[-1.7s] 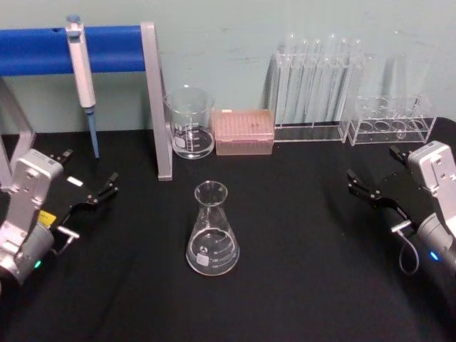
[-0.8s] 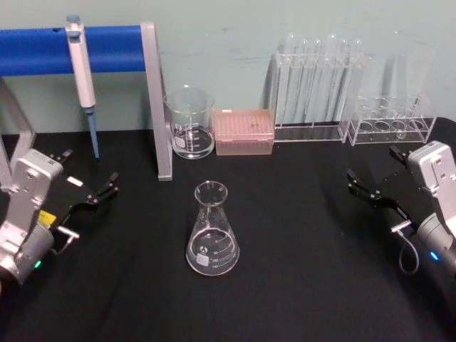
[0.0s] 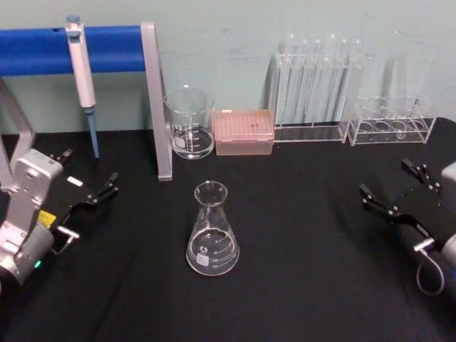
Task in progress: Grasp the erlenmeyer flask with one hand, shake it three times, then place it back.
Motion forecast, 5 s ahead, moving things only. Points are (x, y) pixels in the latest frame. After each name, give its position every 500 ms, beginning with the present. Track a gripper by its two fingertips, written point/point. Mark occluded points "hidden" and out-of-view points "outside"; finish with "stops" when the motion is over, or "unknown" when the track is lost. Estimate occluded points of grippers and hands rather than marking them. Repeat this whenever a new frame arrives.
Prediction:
robot's right gripper: (367, 188)/(408, 164) (357, 218)/(395, 192) (316, 232)/(348, 201) (273, 241)/(298, 205) (243, 236)/(266, 199) (225, 230)/(245, 193) (211, 225)/(231, 188) (203, 224)/(222, 186) (197, 221)/(216, 183) stops

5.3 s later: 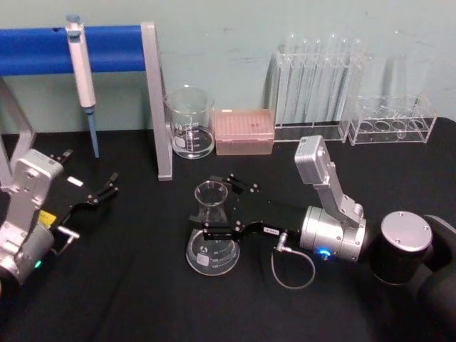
glass erlenmeyer flask: (212, 232) (212, 232) (213, 232) (213, 232) (213, 226) (214, 212) (235, 177) (267, 161) (263, 160) (204, 181) (225, 172)
robot's right gripper: (194, 220)/(214, 182) (194, 220)/(214, 182) (197, 212)/(210, 188) (199, 209)/(208, 192) (199, 209)/(208, 192) (203, 189)/(213, 171) (227, 151)/(240, 135) (262, 133)/(277, 119) (258, 133)/(274, 119) (196, 154)/(209, 137) (171, 168)/(183, 149)

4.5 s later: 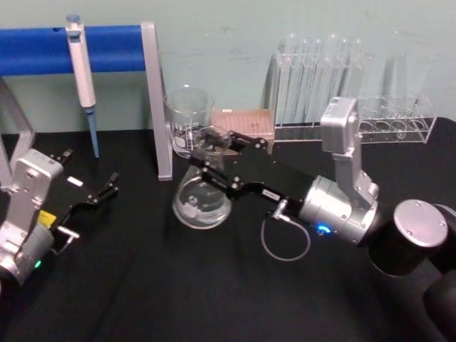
glass erlenmeyer flask: (204, 181) (225, 172) (247, 163) (289, 153) (317, 149) (273, 160) (214, 176) (232, 168) (278, 151) (277, 153) (256, 162)
robot's right gripper: (196, 154)/(209, 137) (171, 168)/(183, 149) (212, 145)/(227, 129) (314, 118)/(333, 106) (349, 116)/(370, 106) (269, 130)/(287, 116) (193, 154)/(207, 136) (214, 141)/(229, 125) (309, 116)/(328, 104) (316, 117)/(335, 106) (244, 134)/(260, 119)

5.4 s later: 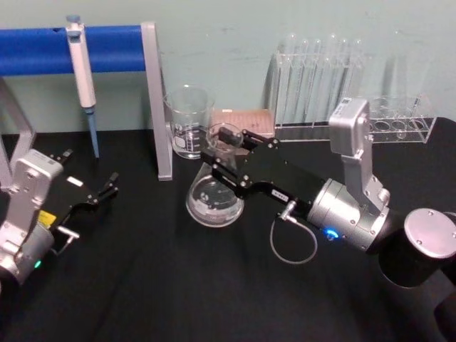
glass erlenmeyer flask: (217, 179) (214, 190) (213, 200) (213, 209) (214, 216) (214, 224) (215, 229) stops
robot's right gripper: (208, 151)/(223, 135) (204, 161)/(218, 145) (202, 172)/(215, 157) (202, 180)/(215, 166) (203, 189)/(215, 174) (201, 198)/(213, 182) (201, 203)/(212, 188) (202, 204)/(214, 189) (202, 204)/(214, 189) (202, 206)/(215, 189) (196, 213)/(221, 182)

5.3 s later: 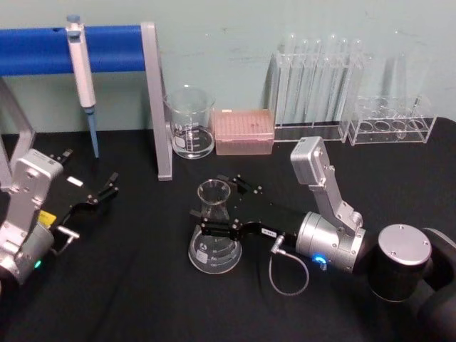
robot's right gripper: (196, 214)/(222, 181) (198, 217)/(223, 184) (225, 233)/(251, 200) (260, 209)/(291, 180) (280, 177)/(317, 158) (288, 177)/(325, 163) stops

